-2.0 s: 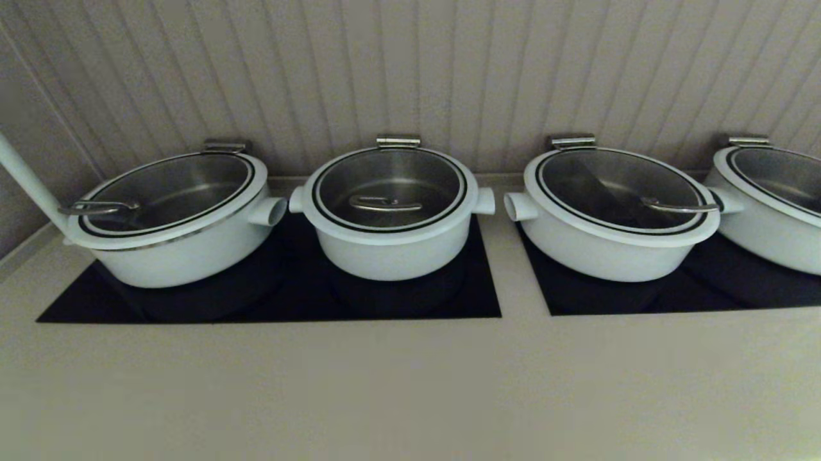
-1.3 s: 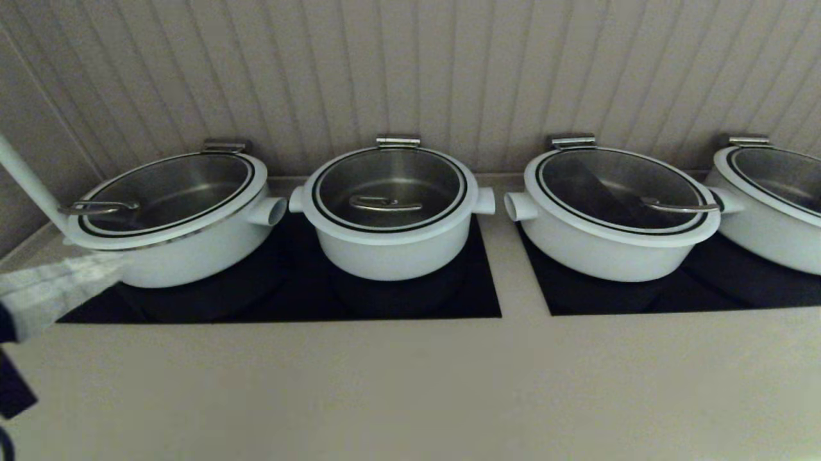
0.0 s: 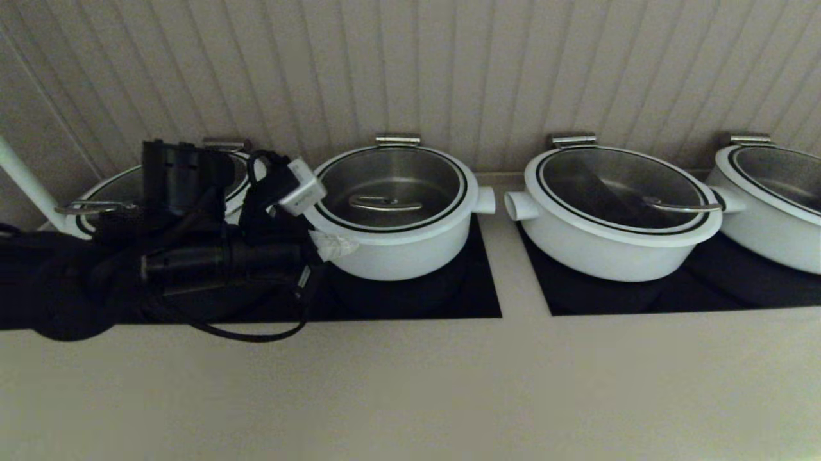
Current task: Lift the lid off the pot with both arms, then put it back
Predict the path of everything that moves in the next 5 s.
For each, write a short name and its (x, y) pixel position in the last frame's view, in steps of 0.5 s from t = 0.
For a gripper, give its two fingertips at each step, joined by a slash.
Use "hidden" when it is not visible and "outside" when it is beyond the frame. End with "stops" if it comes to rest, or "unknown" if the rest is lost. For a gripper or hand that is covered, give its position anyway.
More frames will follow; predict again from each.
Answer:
glass pot lid with white rim: (390, 192) (390, 192) (390, 191) (390, 187) (391, 178) (391, 174) stops
robot's left gripper: (357, 241)/(358, 242) (370, 220)/(372, 221) (377, 216)/(379, 217) (382, 193)/(383, 194) (383, 168)/(385, 169) (383, 162)/(384, 163) (381, 159)/(383, 159) (380, 158)/(382, 158) stops
robot's right gripper: outside outside outside outside outside outside (758, 340)/(760, 338) (604, 321)/(605, 319) (519, 280)/(520, 278) (478, 241)/(479, 240) (463, 225)/(464, 224)

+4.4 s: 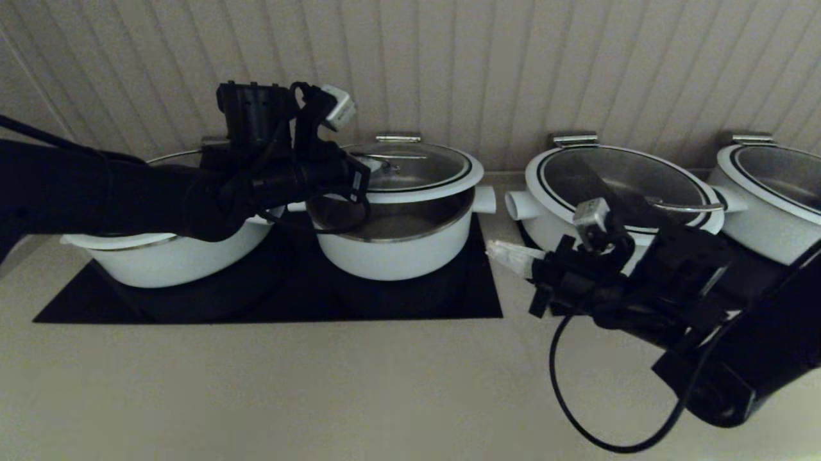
robot's left gripper: (379, 157)/(380, 158) (377, 155)/(378, 155) (376, 150)/(377, 151) (376, 150)/(377, 151) (360, 147)/(362, 148) (330, 152)/(332, 152) (306, 169)/(307, 170) (294, 220)/(296, 221) (323, 209)/(324, 210) (337, 218)/(338, 219) (344, 190)/(346, 191)
robot's right gripper: (483, 247)/(484, 245) (465, 229)/(466, 228) (456, 201)/(457, 200) (448, 175)/(450, 174) (446, 171)/(447, 171) (446, 172)/(447, 171) (446, 172)/(447, 171) (446, 172)/(447, 171) (447, 170)/(449, 169) stops

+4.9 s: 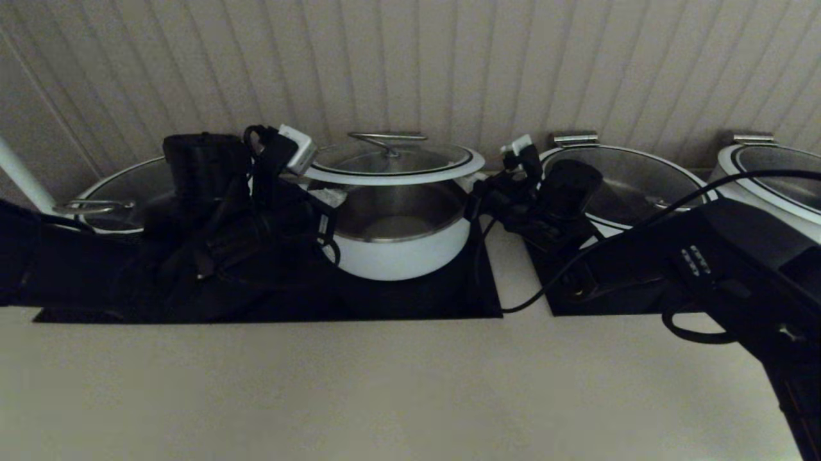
glass pot lid with white rim: (390, 160) (390, 163) (390, 163) (389, 163) (389, 163) (389, 163) (389, 163) (389, 161) (388, 154) (387, 145) (388, 129)
robot's left gripper: (343, 192)/(345, 193) (346, 184)/(348, 184) (347, 183)/(348, 184) (346, 182)/(348, 183) (346, 182)/(348, 183) (347, 182)/(348, 183) (347, 184)/(349, 185) (350, 182)/(352, 182) (351, 169)/(352, 170) (346, 155)/(348, 156) (344, 126)/(346, 126)
robot's right gripper: (448, 164)/(449, 163) (454, 174)/(456, 174) (504, 205)/(506, 204) (624, 238)/(626, 237) outside outside outside outside outside stops

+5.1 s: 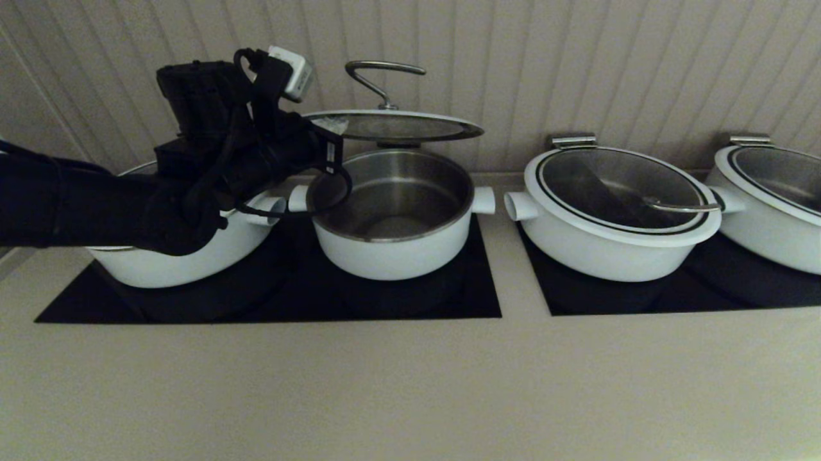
glass pot lid with white rim: (389, 124) (390, 112) (389, 102) (389, 105) (389, 95) (386, 85) (386, 74) stops
robot's left gripper: (344, 118)/(346, 119) (341, 97)/(343, 98) (337, 73)/(339, 73) (346, 93)/(348, 94) (348, 73)/(350, 73) (340, 57)/(343, 57) (338, 35)/(340, 35) (336, 33)/(338, 34) (328, 30)/(330, 30) (314, 32)/(316, 33) (313, 43)/(315, 44)

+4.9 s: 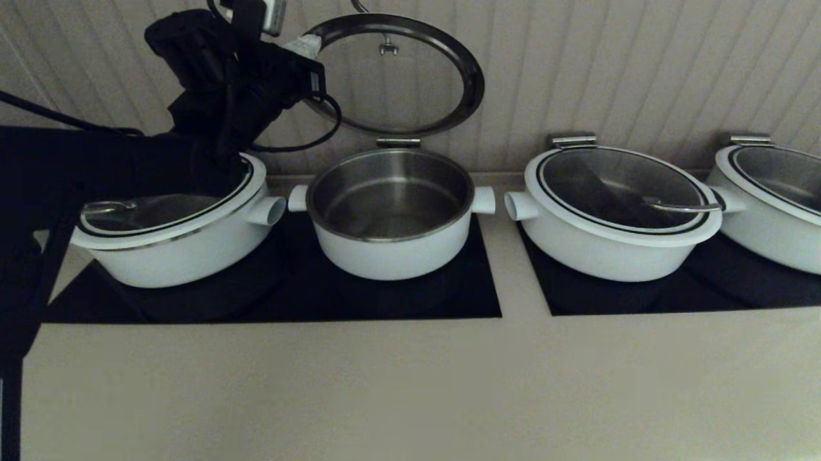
robot's left gripper: (313, 38)/(315, 39) (311, 57)/(313, 58) (306, 62)/(308, 63) (277, 69)/(279, 70) (246, 26)/(248, 26) (273, 22)/(275, 23) (291, 11)/(293, 12) (309, 16)/(311, 17) (328, 23)/(330, 24) (329, 25)/(331, 26) (325, 34)/(327, 35)

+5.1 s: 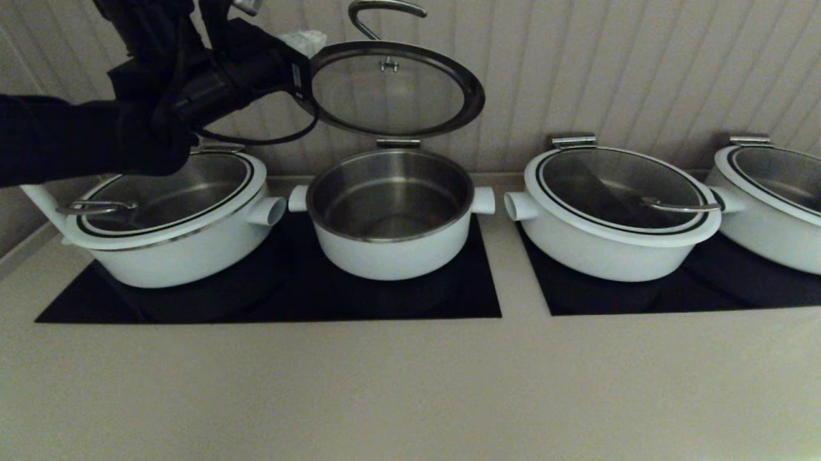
glass pot lid with white rim: (387, 87) (387, 86) (387, 85) (387, 85) (388, 86) (390, 101) (388, 114) (387, 124) (386, 132) (386, 143) (386, 154)
robot's left gripper: (323, 38)/(325, 38) (318, 60)/(320, 61) (302, 21)/(304, 22) (301, 2)/(303, 3) (317, 30)/(319, 31) (321, 58)/(323, 59) (323, 80)/(325, 81) (320, 97)/(321, 98) (323, 107)/(325, 108) (328, 128)/(329, 129) (330, 147)/(332, 148)

